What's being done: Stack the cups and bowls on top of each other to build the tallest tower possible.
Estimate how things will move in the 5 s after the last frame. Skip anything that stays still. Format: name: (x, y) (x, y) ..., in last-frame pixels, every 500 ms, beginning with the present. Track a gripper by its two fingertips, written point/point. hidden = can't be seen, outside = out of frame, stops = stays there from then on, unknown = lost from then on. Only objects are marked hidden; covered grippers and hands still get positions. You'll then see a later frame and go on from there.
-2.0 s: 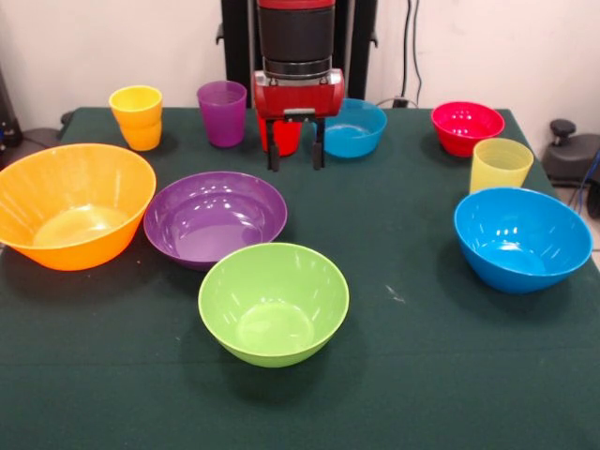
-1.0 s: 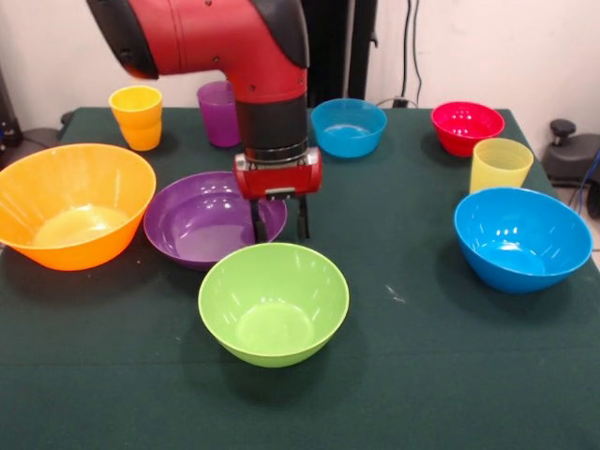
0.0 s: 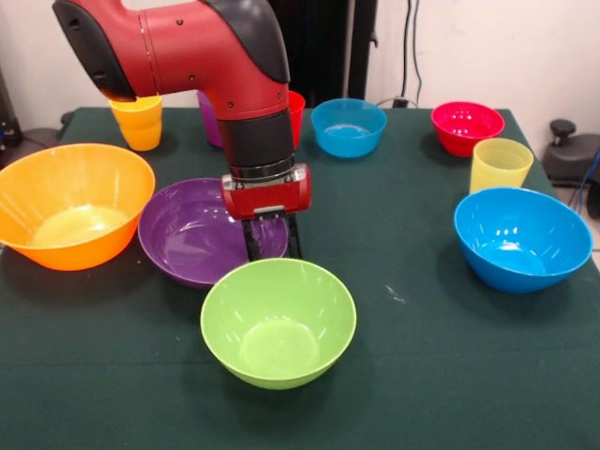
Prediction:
purple bowl: (213, 233) (209, 241) (212, 245) (216, 251) (212, 247) (201, 223) (198, 183) (218, 151) (275, 167) (346, 251) (372, 334)
green bowl: (278, 323) (280, 330) (283, 333) (288, 337) (289, 339) (290, 339) (290, 339) (290, 339) (290, 339) (293, 339) (306, 338)
gripper: (294, 259)/(267, 263) (291, 267)/(265, 270) (296, 267)/(272, 270) (299, 264)/(283, 266) (293, 246)/(284, 247) (269, 215)/(269, 215) (268, 175)/(268, 175) (285, 139)/(285, 139) (348, 151)/(348, 151) (445, 243)/(445, 243) (462, 336)/(462, 336)

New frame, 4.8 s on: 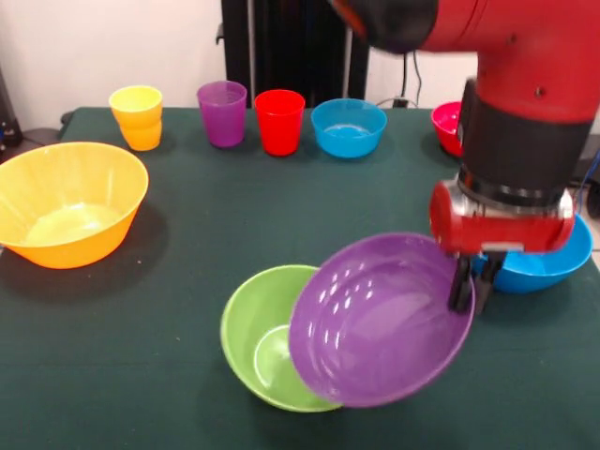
purple bowl: (382, 320) (357, 356) (346, 351) (337, 342) (309, 328) (277, 315) (266, 307) (272, 274) (283, 245) (296, 234) (303, 230)
green bowl: (298, 338) (317, 337) (314, 334) (315, 330) (319, 329) (321, 329) (321, 328) (336, 315) (342, 310) (346, 309) (349, 310)
gripper: (469, 313)/(469, 313) (443, 359)/(443, 359) (432, 360)/(432, 360) (430, 351)/(430, 351) (419, 332)/(419, 332) (365, 312)/(365, 312) (350, 291)/(350, 291) (352, 254)/(352, 254) (361, 228)/(361, 228) (372, 220)/(372, 220) (382, 218)/(382, 218)

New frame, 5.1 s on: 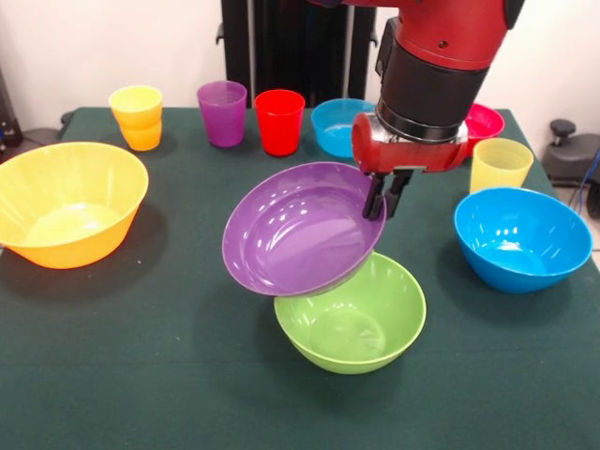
purple bowl: (304, 230) (305, 231) (307, 255) (325, 267) (345, 270) (348, 273) (345, 291) stops
gripper: (381, 218)/(381, 218) (382, 221)/(382, 221) (390, 239)/(390, 239) (408, 248)/(408, 248) (428, 251)/(428, 251) (430, 251)/(430, 251) (411, 244)/(402, 244) (416, 239)/(375, 238) (416, 236)/(375, 235) (423, 247)/(382, 247) (445, 295)/(402, 293)

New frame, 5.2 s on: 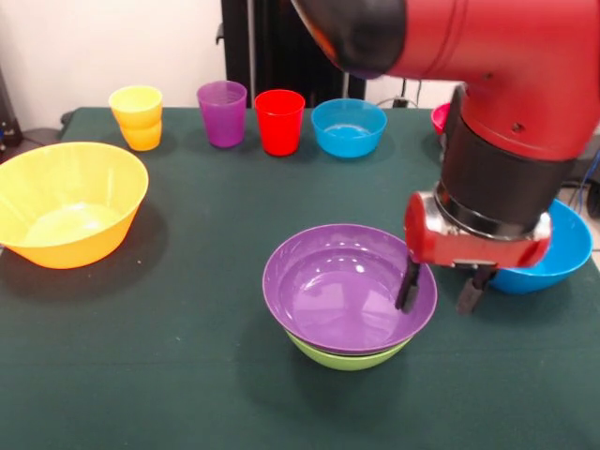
gripper: (459, 312)/(415, 309) (482, 316)/(436, 313) (469, 344)/(422, 340) (383, 390)/(336, 383) (335, 418)/(287, 409) (355, 421)/(307, 414) (386, 415)/(339, 410) (402, 406)/(357, 401) (420, 372)/(377, 368) (424, 359)/(381, 355) (420, 354)/(377, 352)

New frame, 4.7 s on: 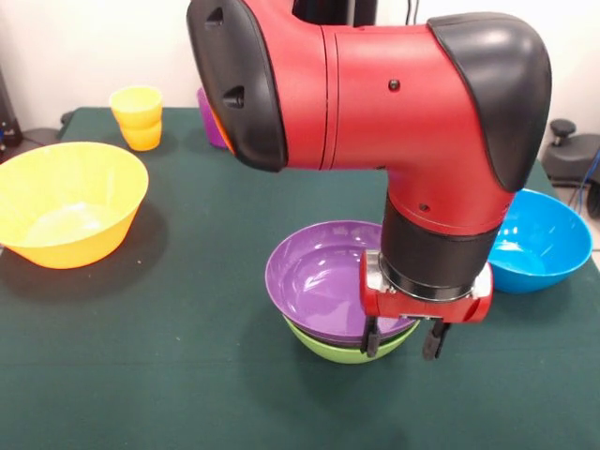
purple bowl: (352, 283) (350, 283) (348, 279) (347, 274) (347, 268) (346, 265) (343, 262) (340, 260) (338, 275) (337, 288) (337, 288)
green bowl: (351, 303) (350, 303) (349, 300) (348, 297) (348, 294) (347, 291) (344, 289) (340, 287) (337, 297) (336, 306) (336, 306)
gripper: (424, 357)/(381, 354) (417, 351)/(373, 350) (412, 342)/(369, 342) (419, 328)/(376, 328) (421, 322)/(378, 322) (420, 319)/(378, 318) (406, 311)/(364, 311) (387, 309)/(346, 308) (384, 306)/(342, 304) (397, 282)/(349, 278) (424, 234)/(360, 225)

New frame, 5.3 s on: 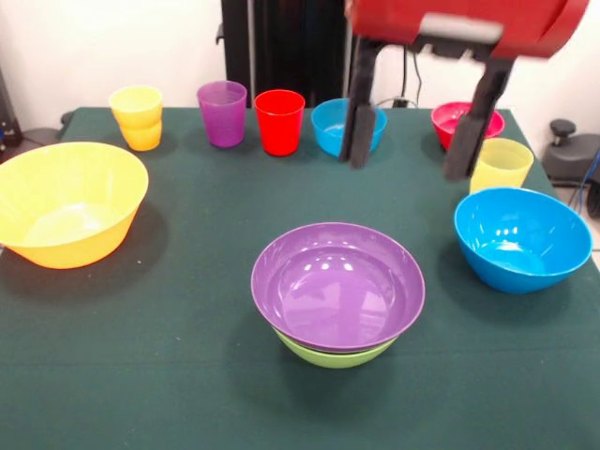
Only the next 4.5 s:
gripper: (445, 179)/(370, 168) (535, 166)/(463, 161) (553, 204)/(496, 203) (484, 191)/(439, 191) (428, 197)/(387, 196) (408, 218)/(373, 217) (409, 195)/(373, 193) (425, 140)/(385, 135) (487, 122)/(444, 118) (521, 157)/(479, 155)

